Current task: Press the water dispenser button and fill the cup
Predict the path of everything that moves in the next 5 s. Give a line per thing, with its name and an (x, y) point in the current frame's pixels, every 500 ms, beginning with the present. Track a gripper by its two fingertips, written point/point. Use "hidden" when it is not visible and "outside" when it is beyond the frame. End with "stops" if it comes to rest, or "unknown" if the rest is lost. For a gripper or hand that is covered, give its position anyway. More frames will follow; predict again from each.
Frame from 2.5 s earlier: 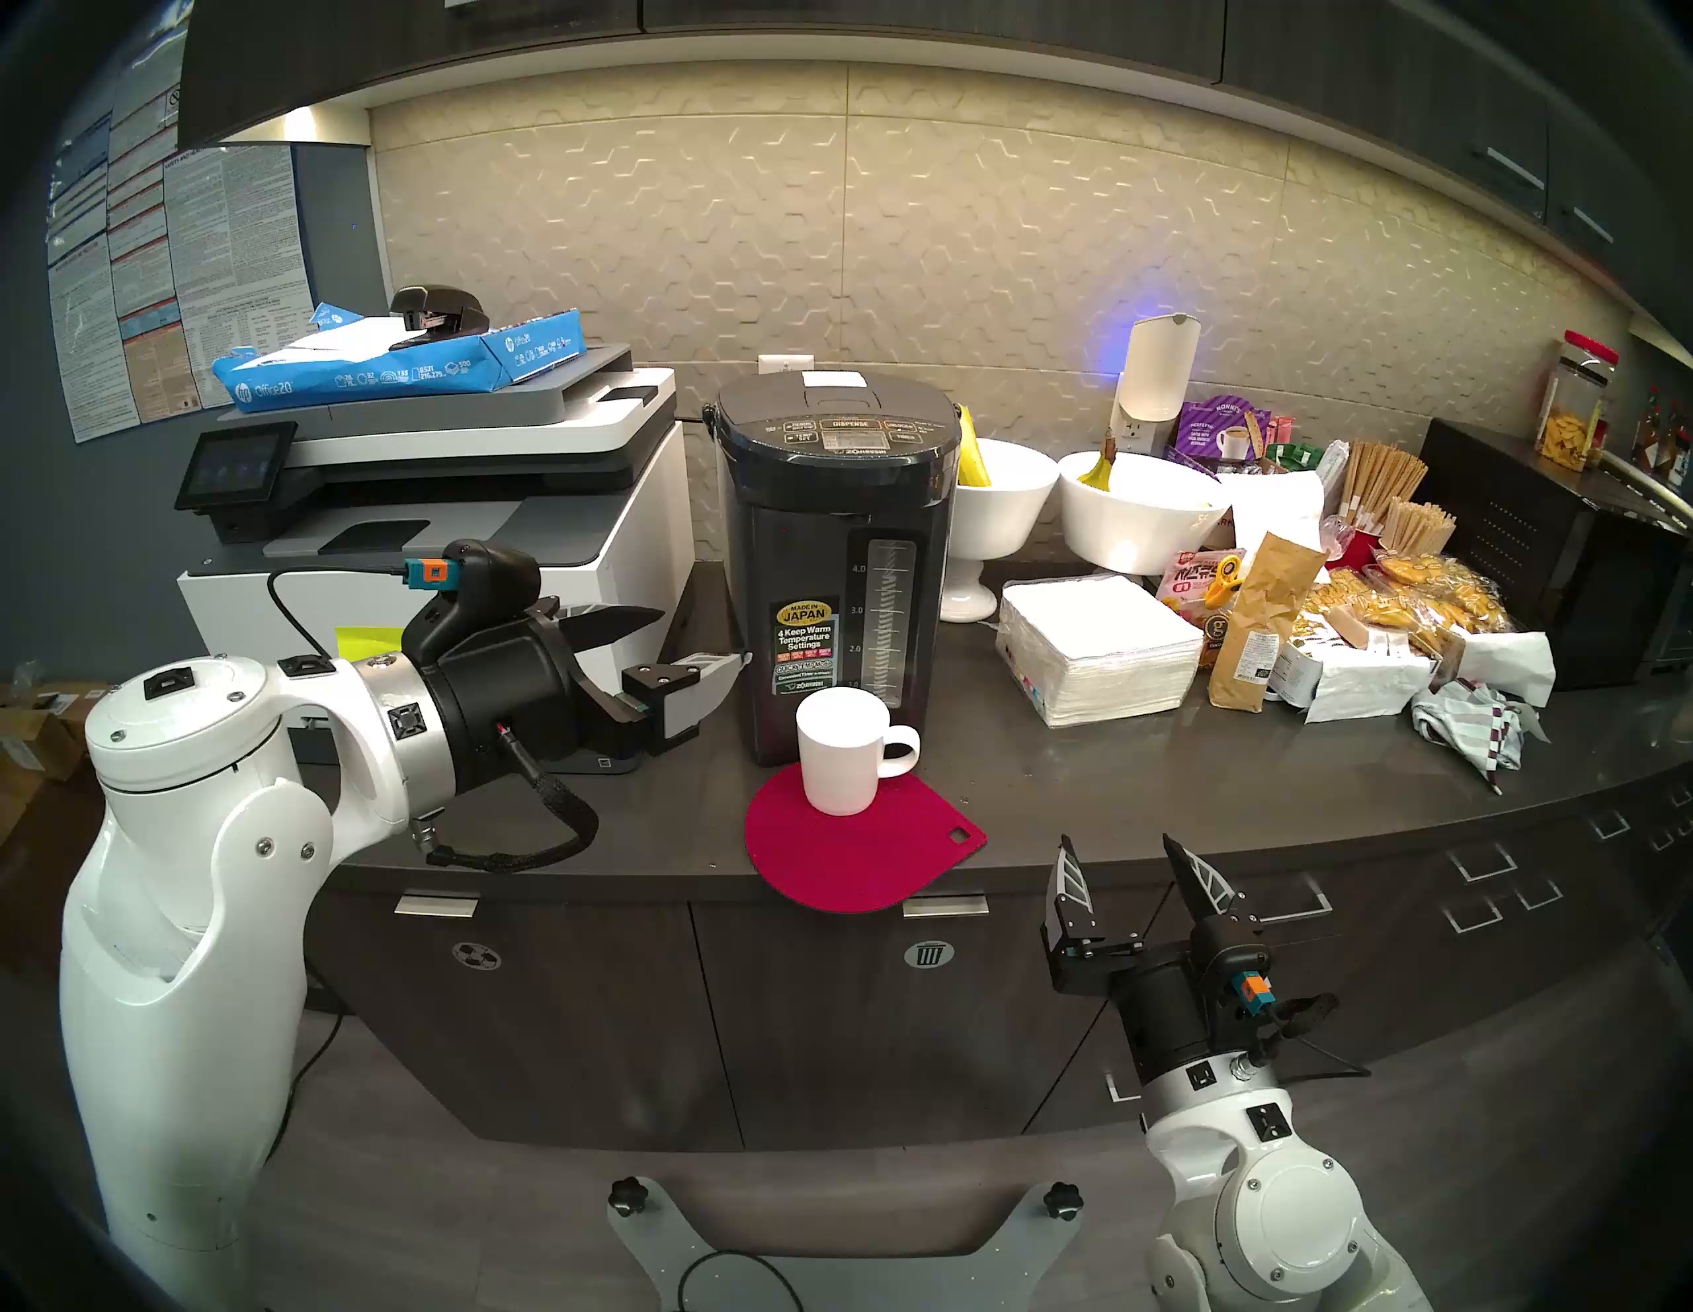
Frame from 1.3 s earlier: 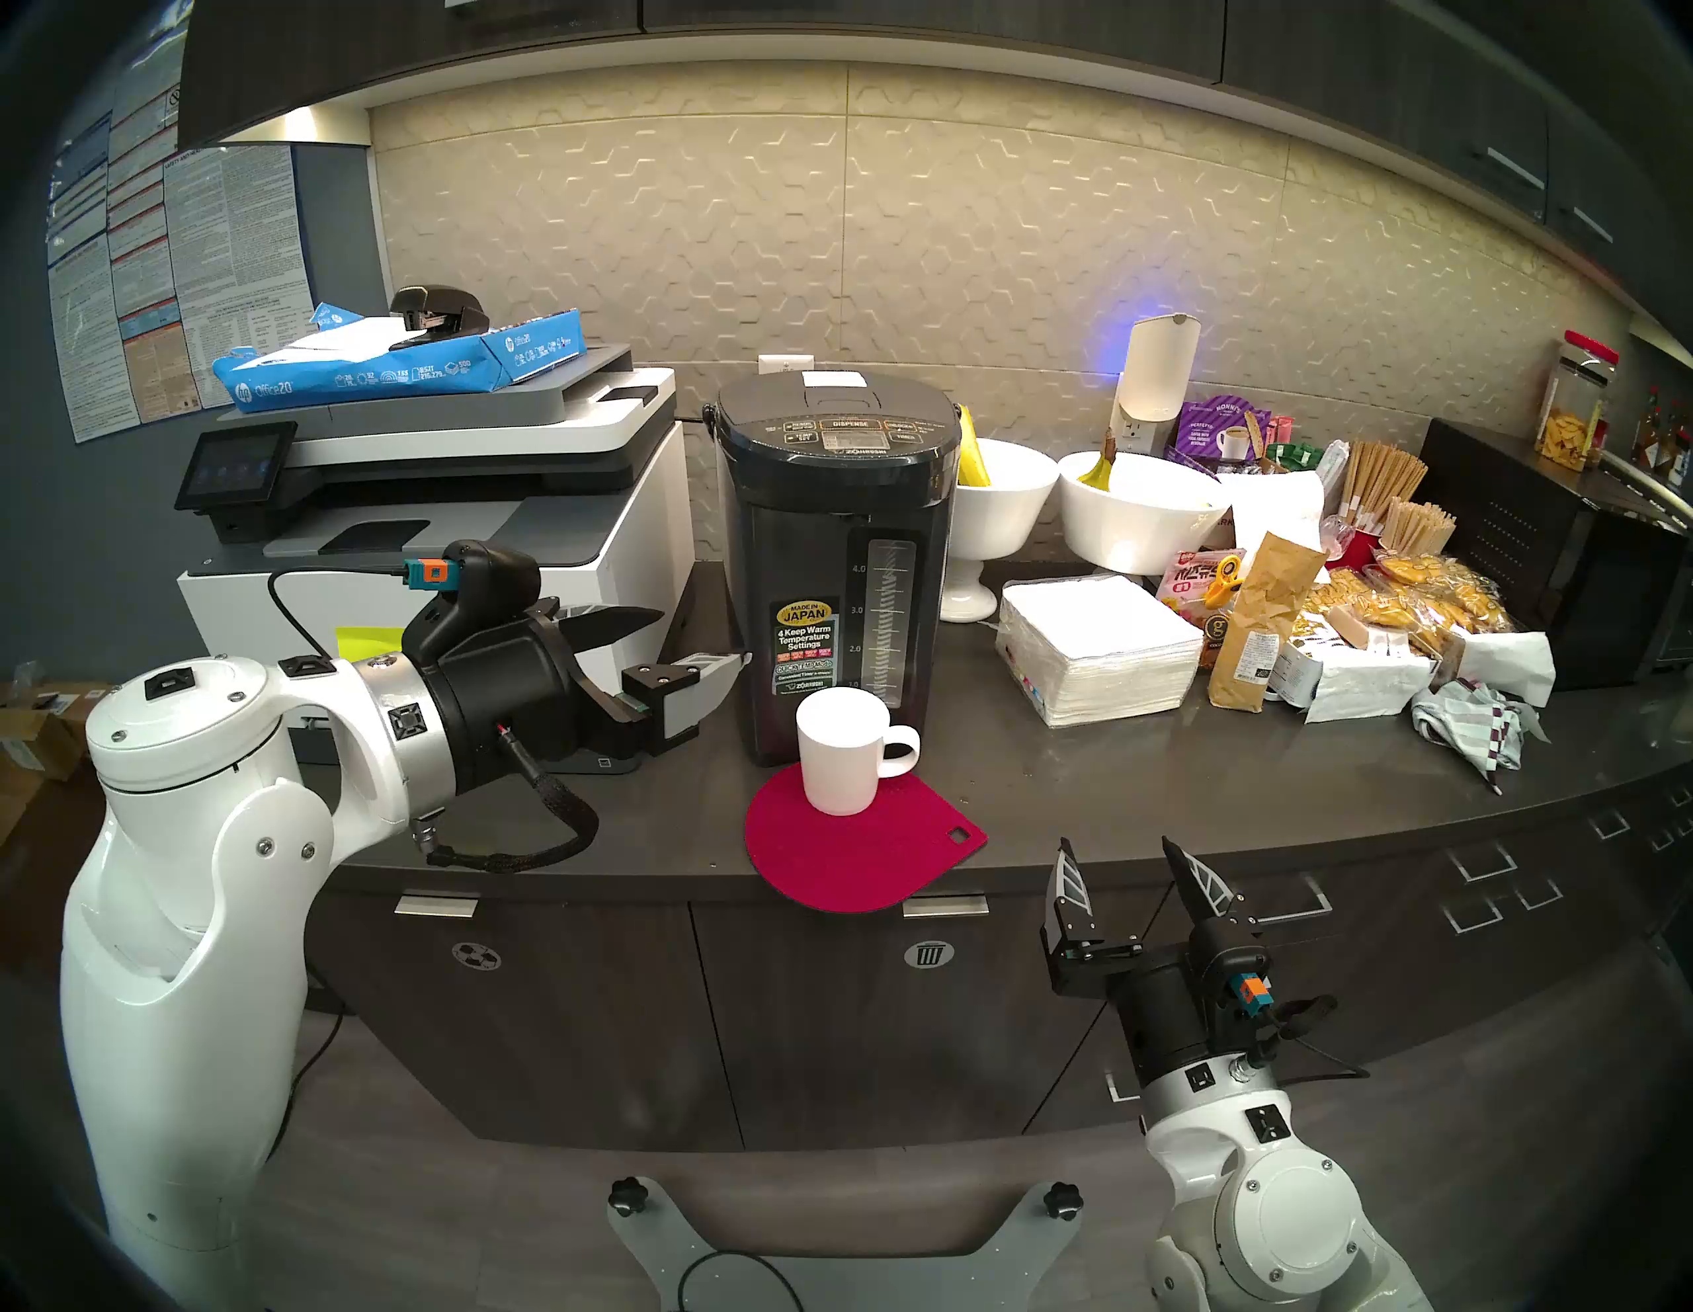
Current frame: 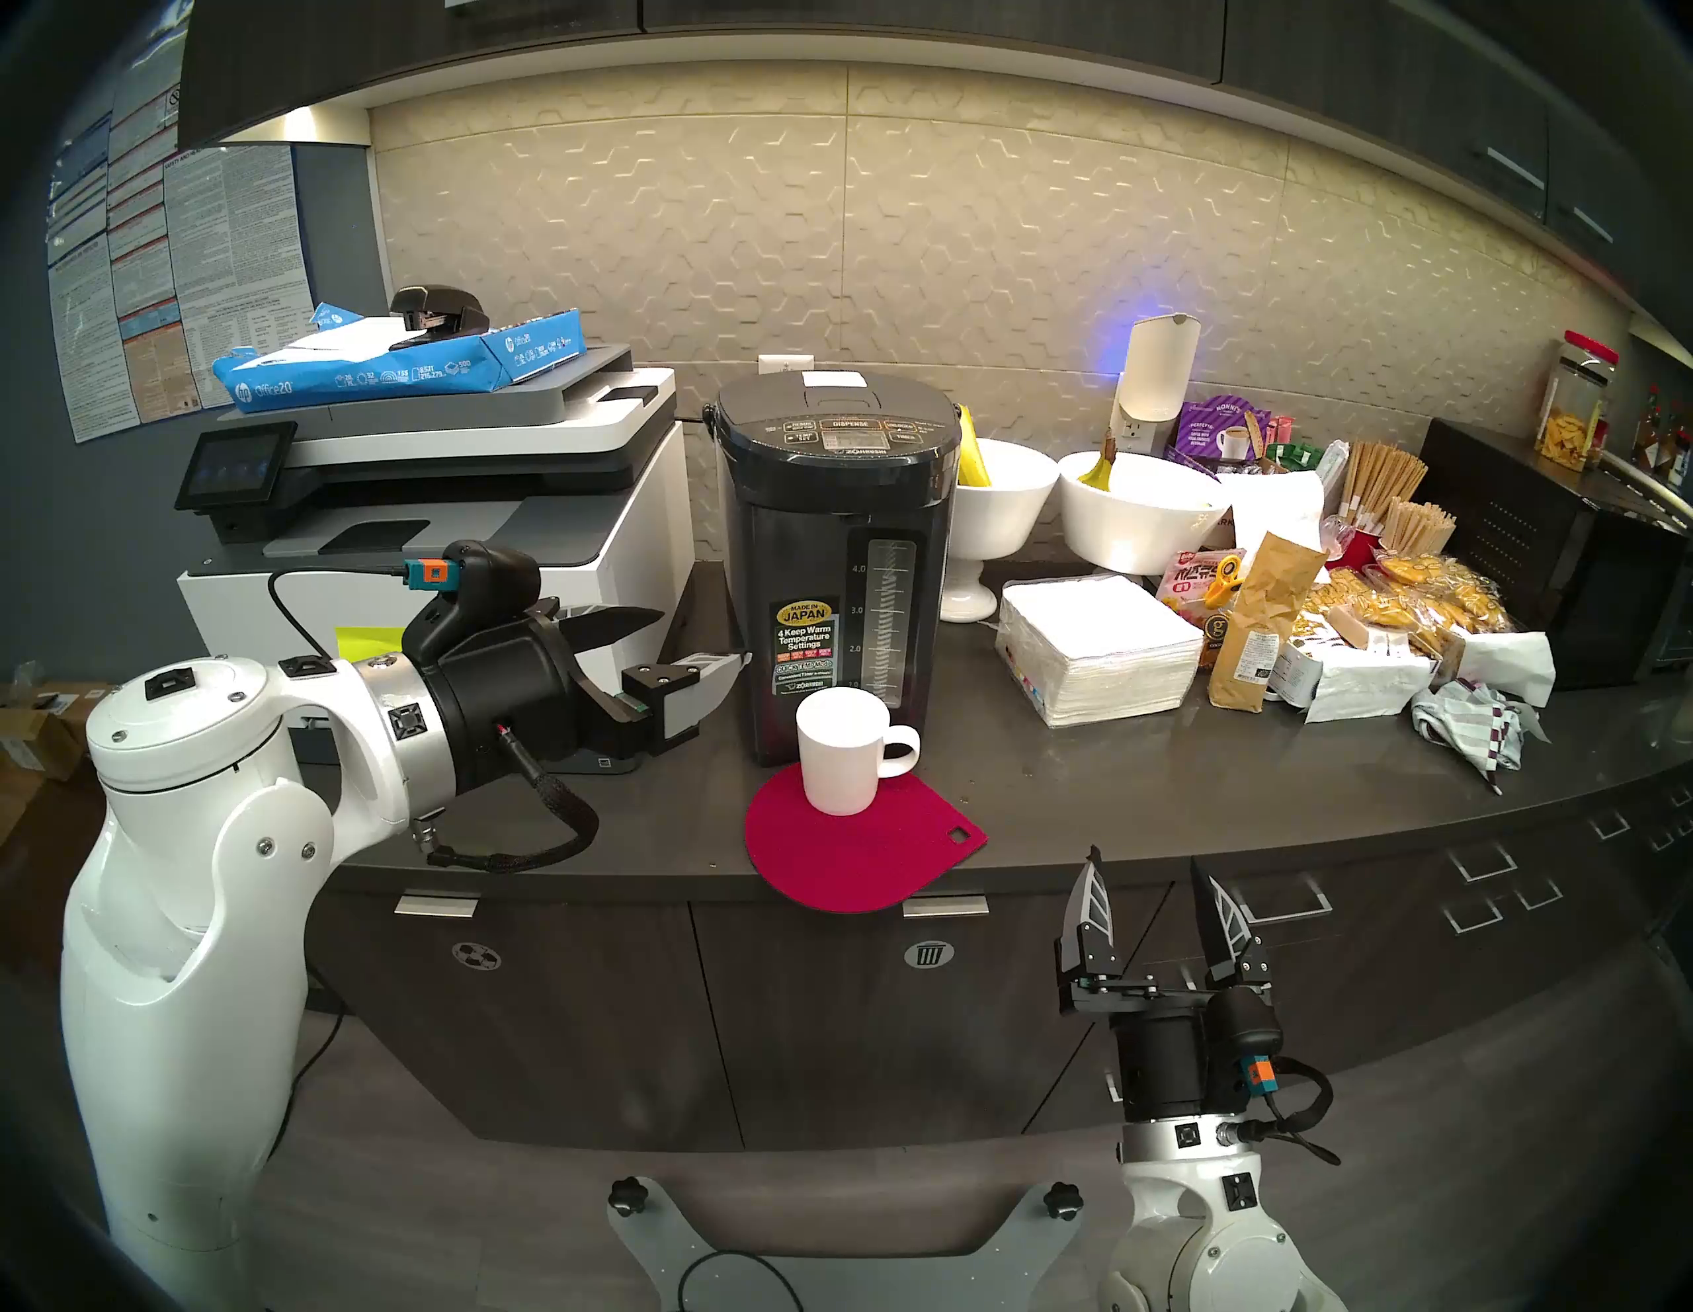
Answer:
robot's right gripper: (1186, 864)/(1092, 854) (1202, 875)/(1109, 861) (1215, 880)/(1122, 864) (1216, 880)/(1128, 858) (1299, 729)/(1206, 698) (1425, 551)/(1330, 499) (1476, 371)/(1384, 289) (1402, 266)/(1287, 194) (1360, 203)/(1237, 149) (1293, 187)/(1170, 162) (1212, 196)/(1098, 192)

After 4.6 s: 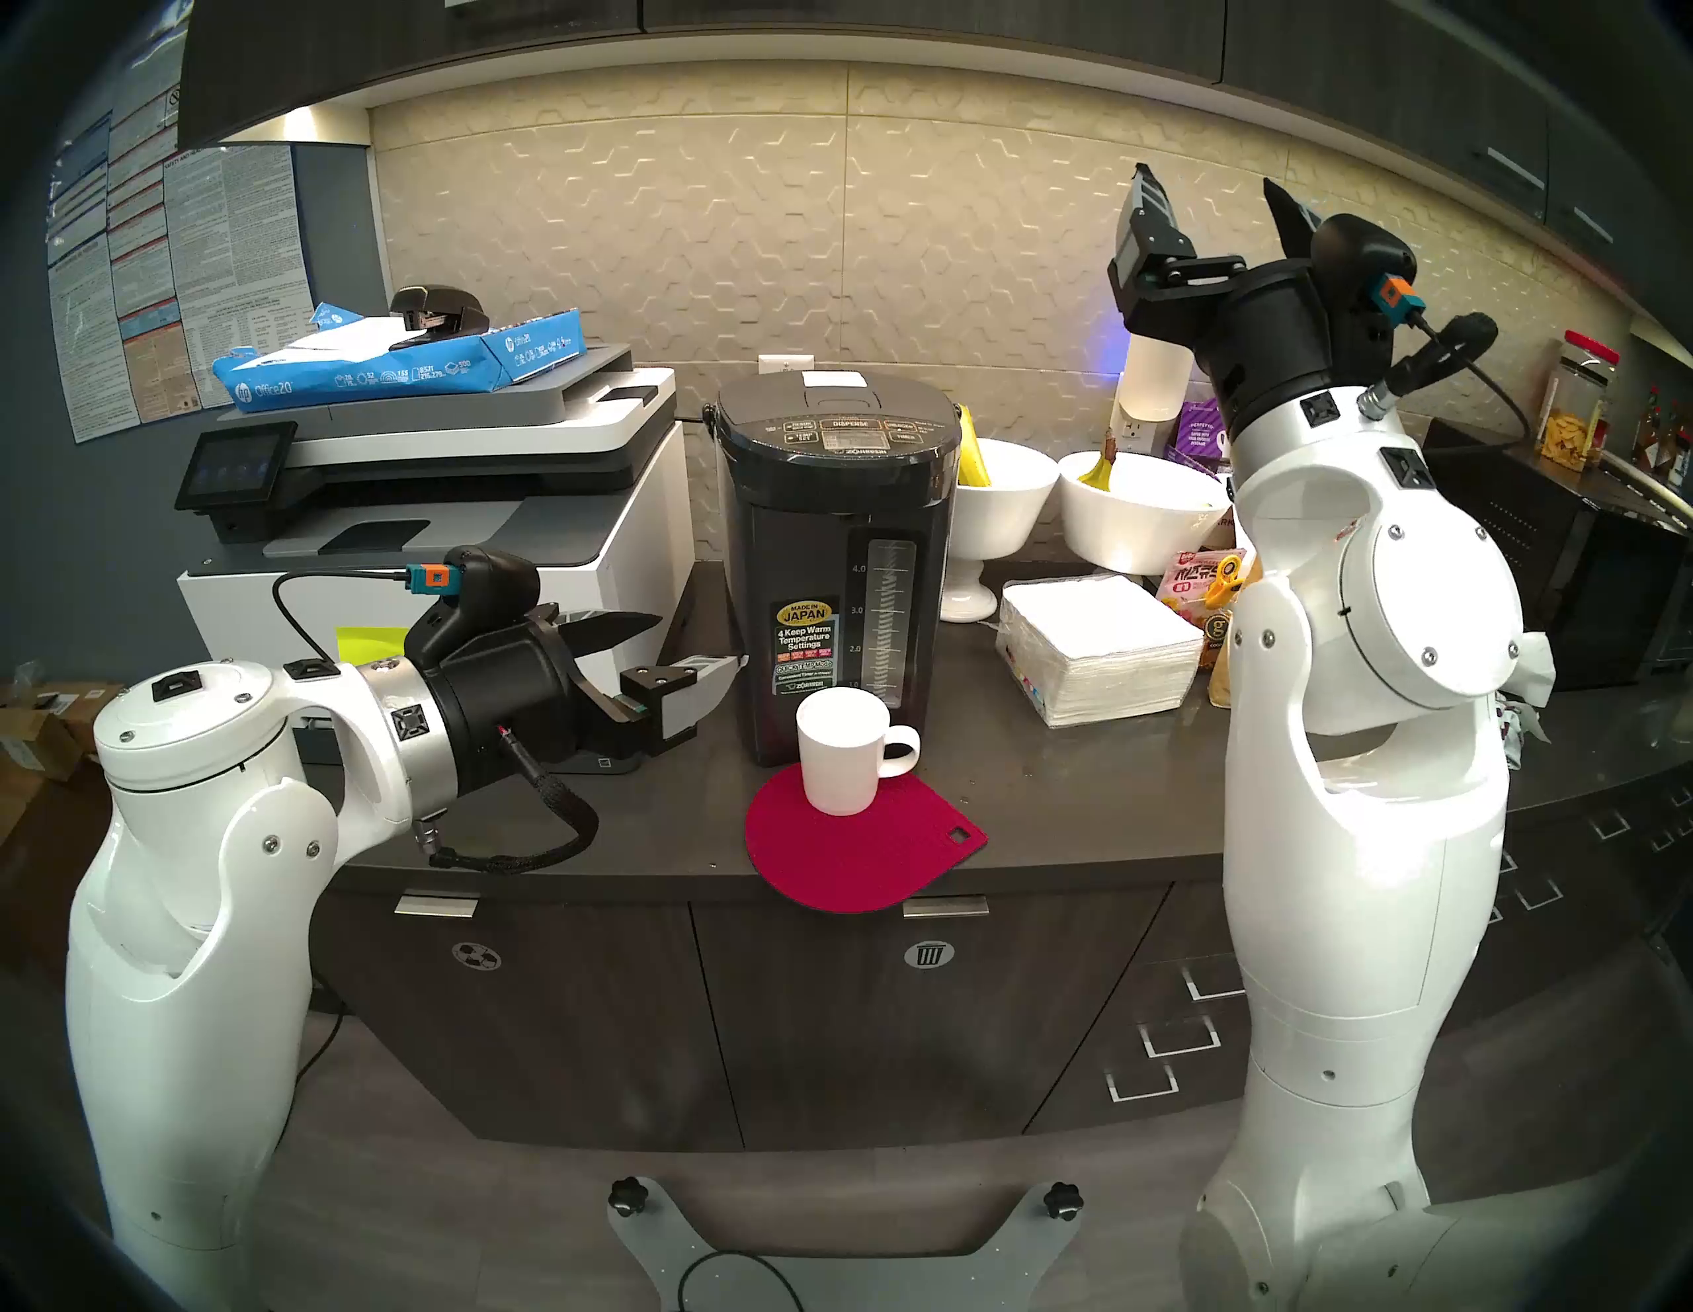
robot's right gripper: (1274, 191)/(1153, 172) (1203, 193)/(1090, 191) (1136, 205)/(1034, 216) (1091, 201)/(1001, 222) (1035, 185)/(952, 214) (994, 203)/(921, 238) (988, 163)/(917, 196) (969, 191)/(904, 255) (984, 195)/(924, 282) (994, 262)/(949, 352) (1005, 365)/(1003, 368)

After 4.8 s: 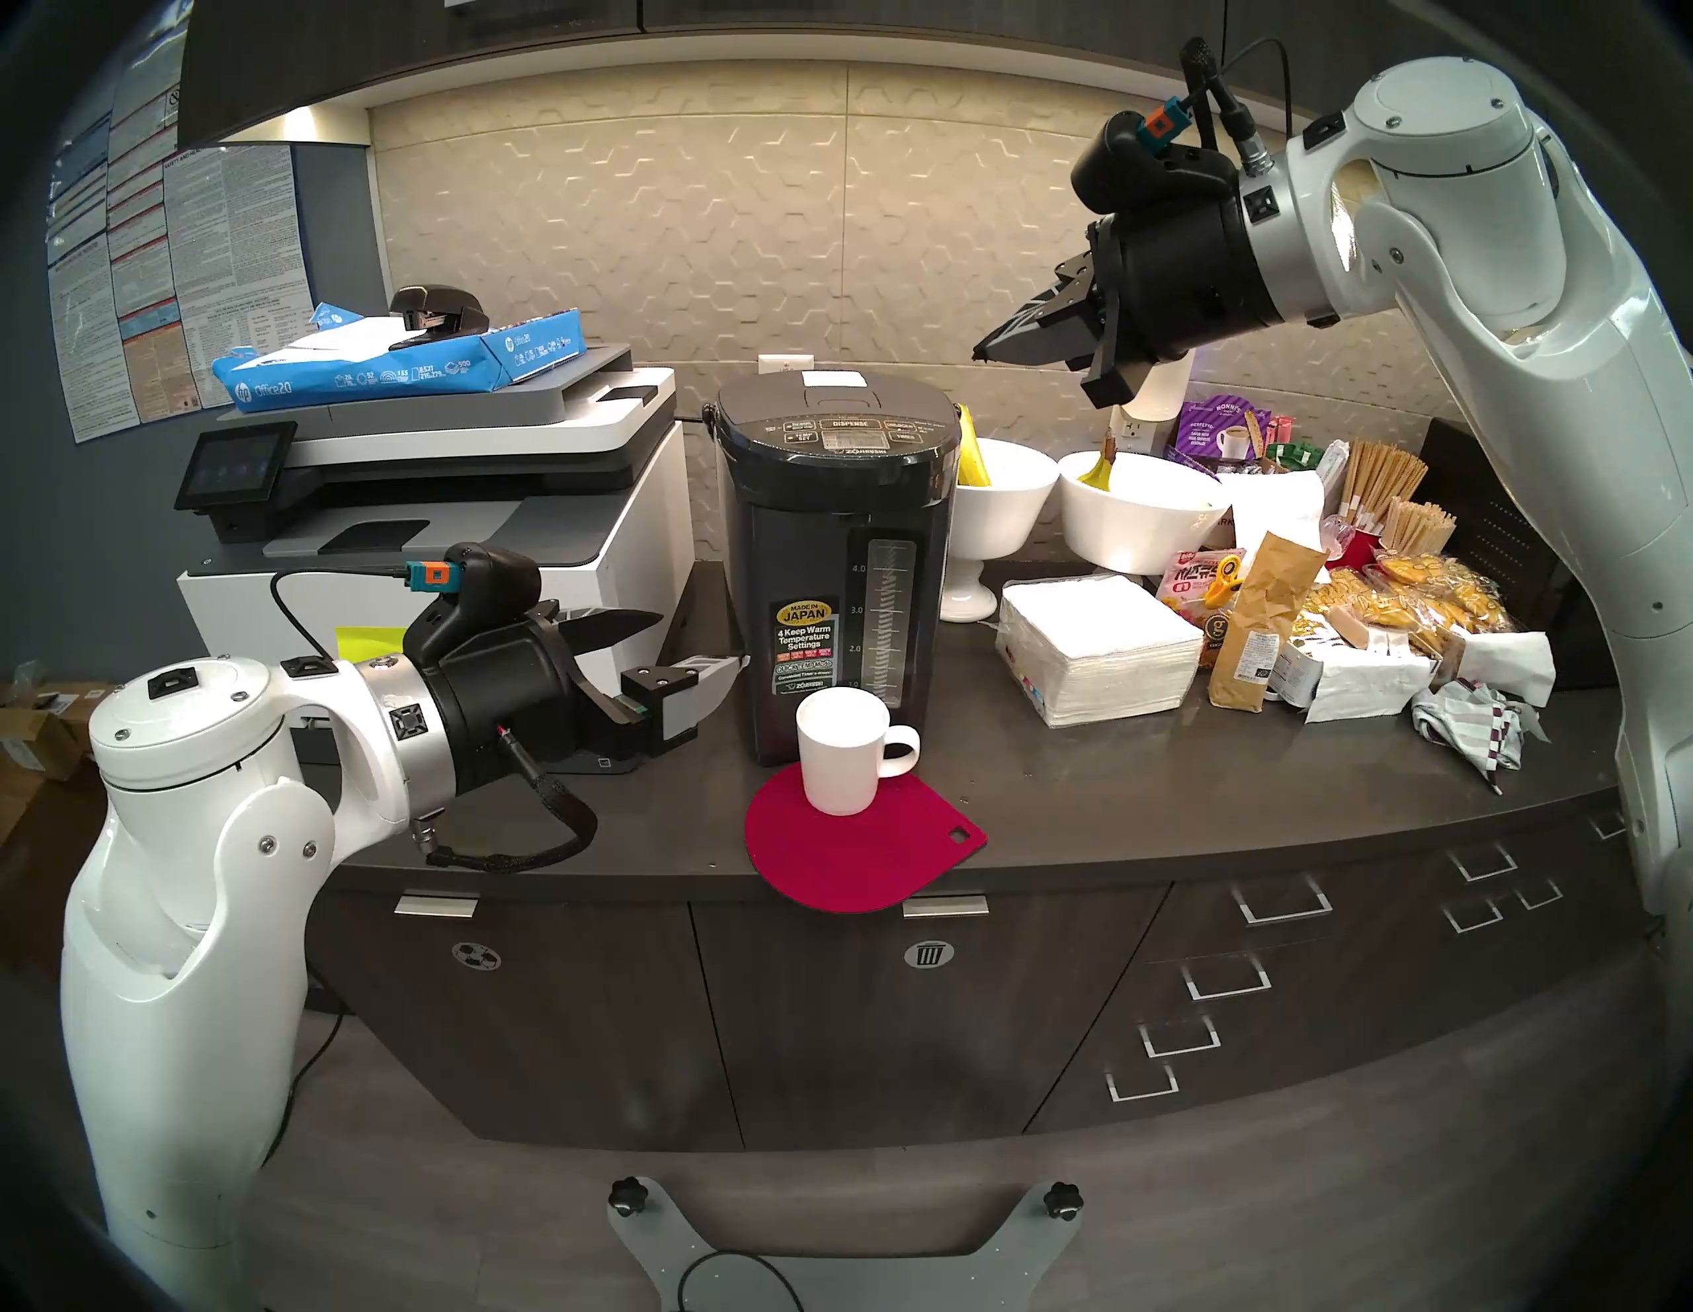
robot's right gripper: (996, 348)/(994, 353) (999, 370)/(998, 373) (977, 354)/(976, 357) (945, 369)/(944, 372) (928, 400)/(927, 403) (914, 400)/(913, 403) (915, 410)/(913, 413) (905, 399)/(904, 401) (906, 402)/(905, 405) (913, 411)/(912, 414) (913, 418)/(911, 421)

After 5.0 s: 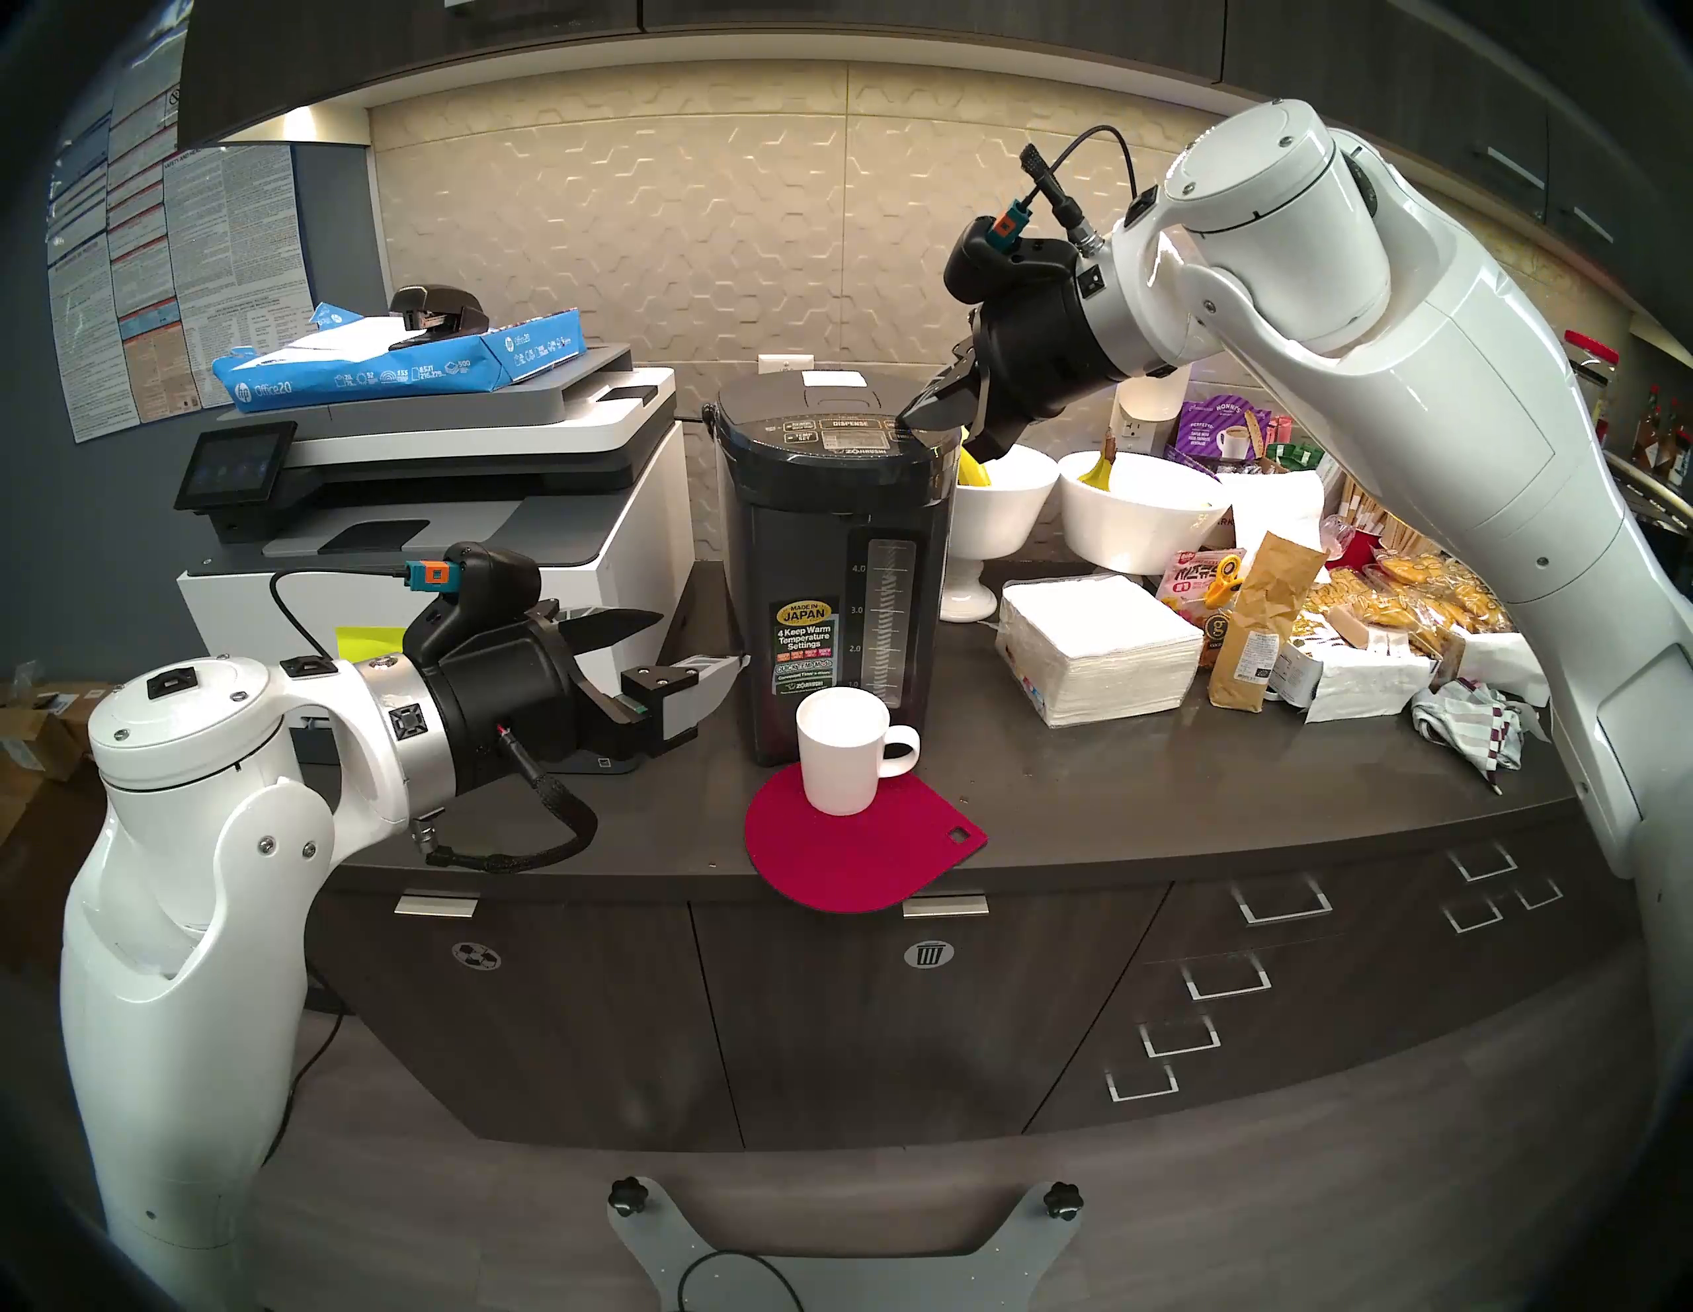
robot's right gripper: (913, 418)/(911, 421) (911, 421)/(910, 424) (911, 424)/(910, 427) (899, 431)/(898, 434) (900, 432)/(898, 435) (894, 425)/(892, 428) (873, 410)/(872, 413) (861, 426)/(859, 429) stops

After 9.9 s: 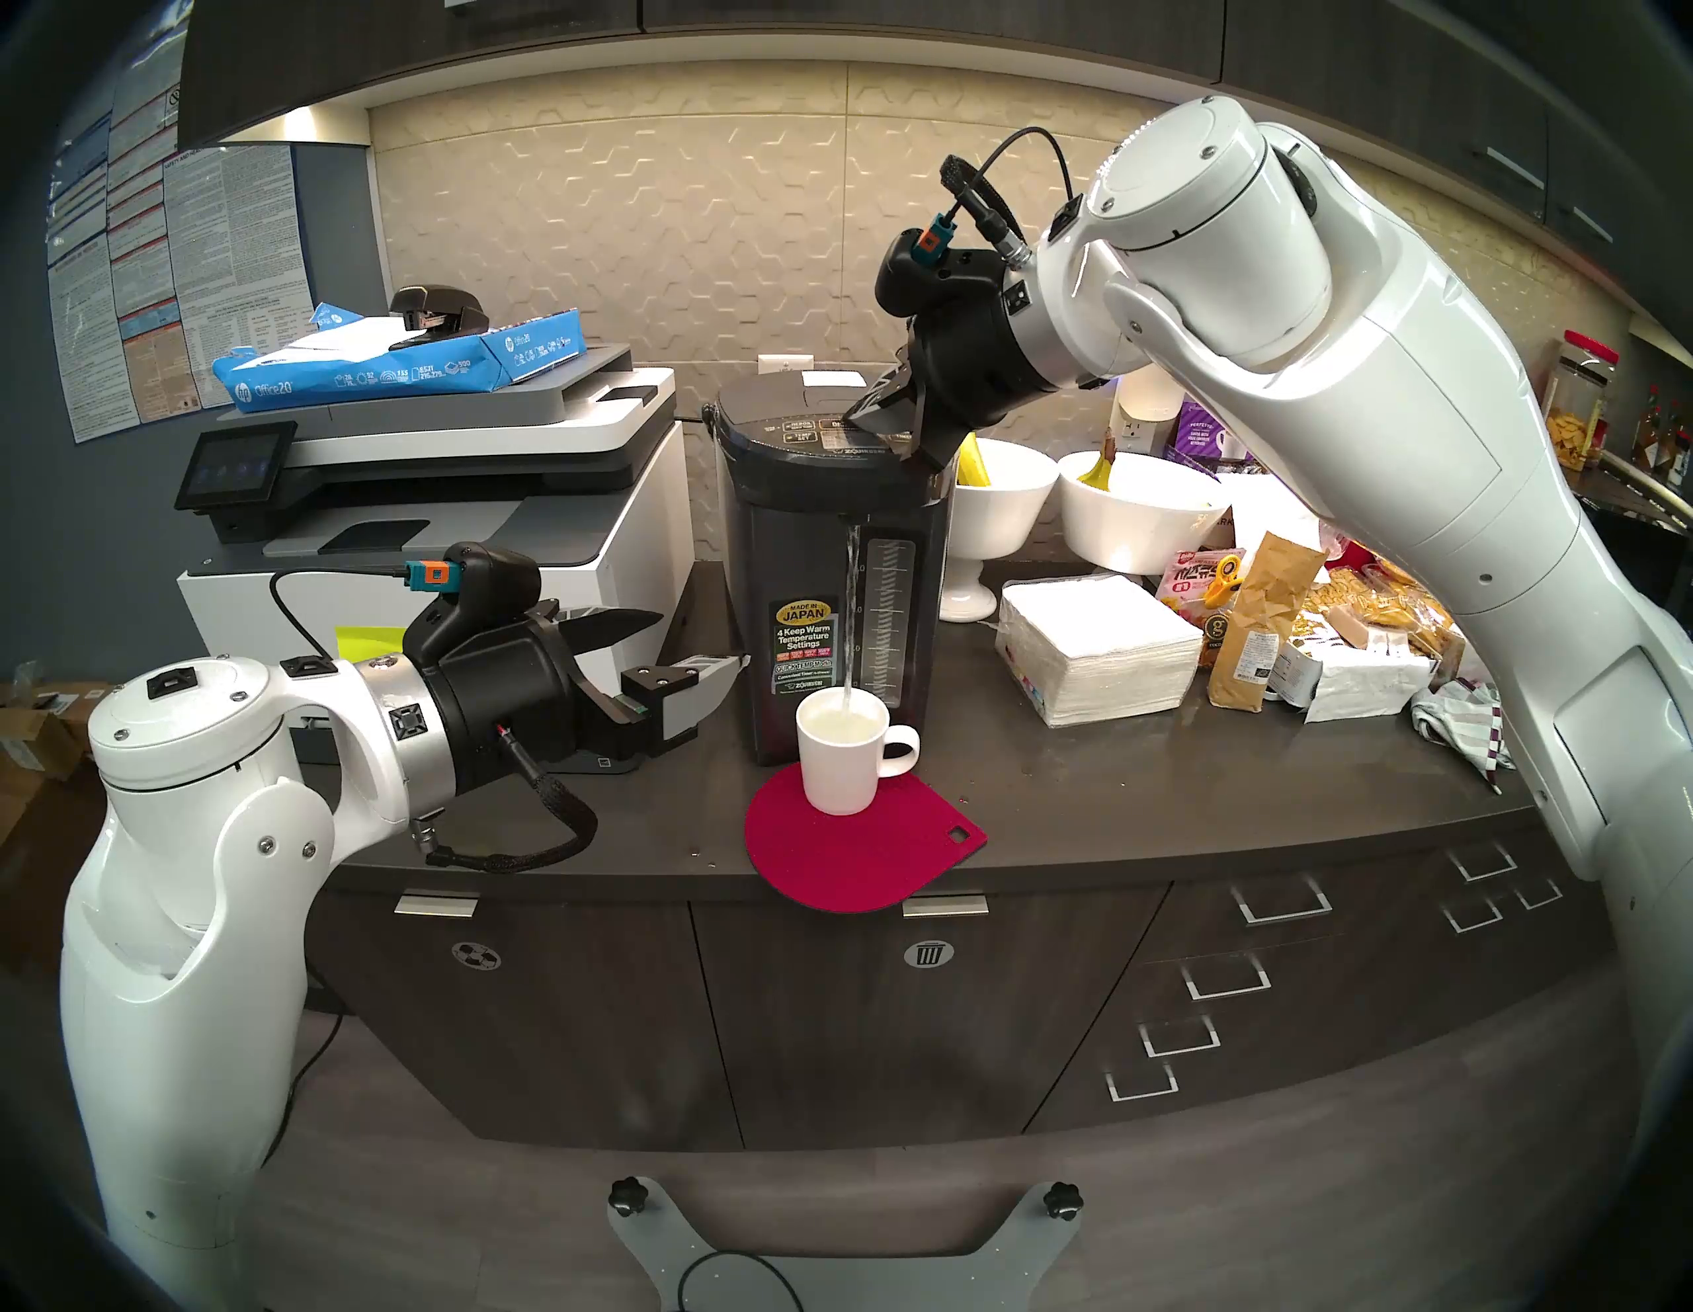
robot's right gripper: (863, 421)/(862, 424) (864, 421)/(863, 424) (890, 397)/(888, 400) (937, 261)/(935, 264) (1034, 146)/(1032, 149) (1129, 198)/(1127, 201) (1162, 275)/(1160, 277) (1203, 319)/(1201, 320) (1214, 351)/(1212, 353) (1202, 414)/(1200, 416) (1237, 428)/(1225, 436)

